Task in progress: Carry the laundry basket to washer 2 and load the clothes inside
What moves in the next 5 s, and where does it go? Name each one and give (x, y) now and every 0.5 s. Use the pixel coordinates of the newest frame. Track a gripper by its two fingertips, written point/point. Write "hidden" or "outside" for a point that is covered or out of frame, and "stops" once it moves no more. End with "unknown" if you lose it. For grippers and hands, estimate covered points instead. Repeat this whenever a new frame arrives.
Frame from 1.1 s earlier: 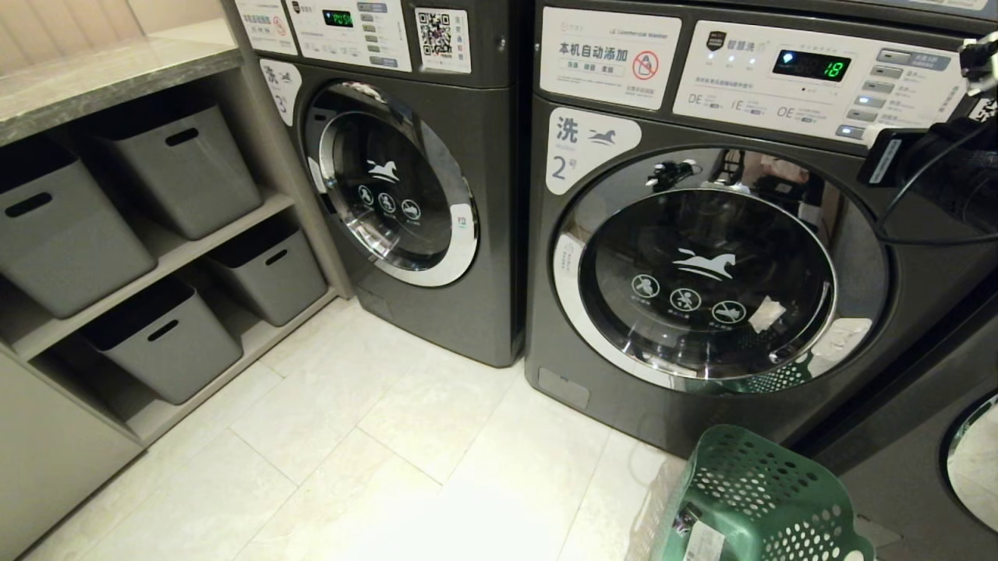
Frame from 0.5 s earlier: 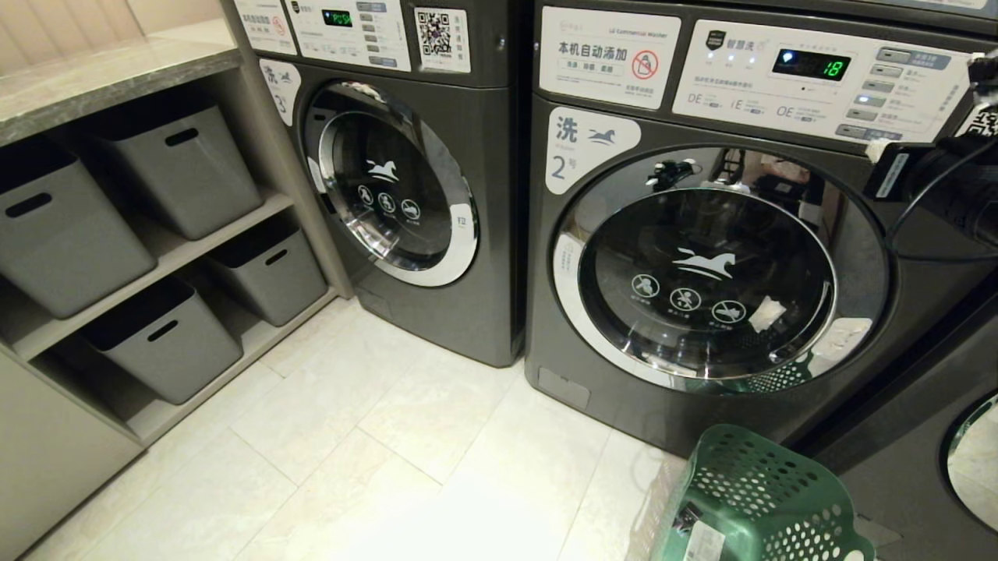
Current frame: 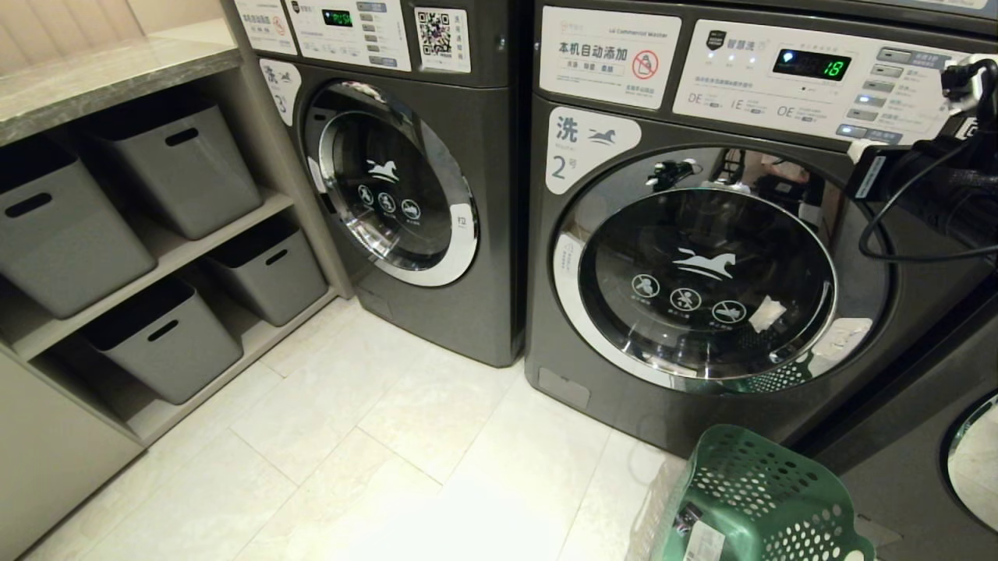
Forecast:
robot's right gripper: (858, 141)/(861, 141) (853, 130)/(856, 130) (845, 129)/(848, 129) (840, 126)/(843, 127) (840, 130)/(843, 130) (847, 128)/(850, 128) (844, 131)/(847, 131) (840, 133)/(843, 133) (847, 128)/(850, 128) (862, 132)/(865, 133) (869, 141)/(873, 141)

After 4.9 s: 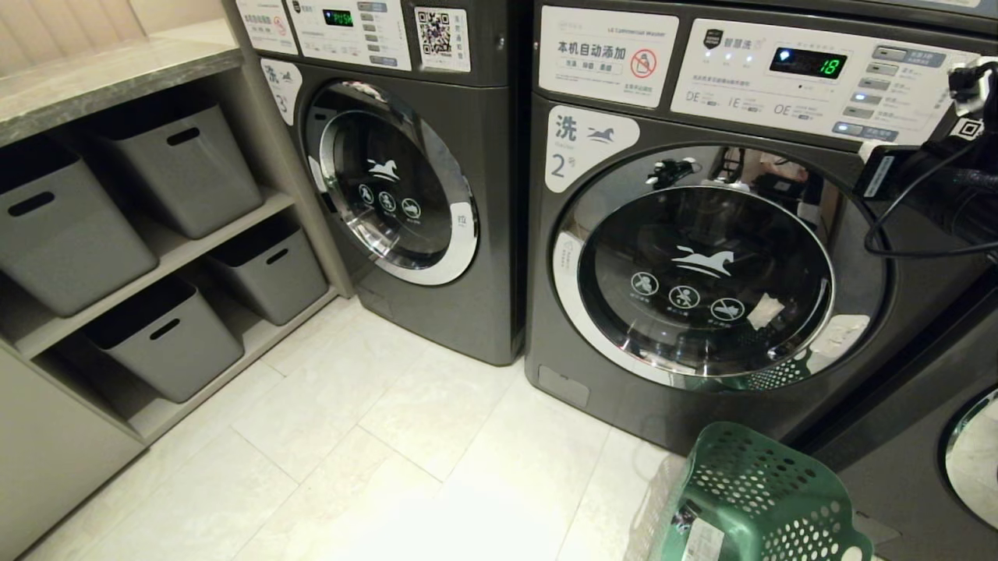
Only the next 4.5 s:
robot's right gripper: (867, 142)/(870, 142) (869, 136)/(873, 136) (865, 129)/(868, 129) (863, 166)/(866, 166) (878, 446)/(881, 446) outside outside outside outside outside

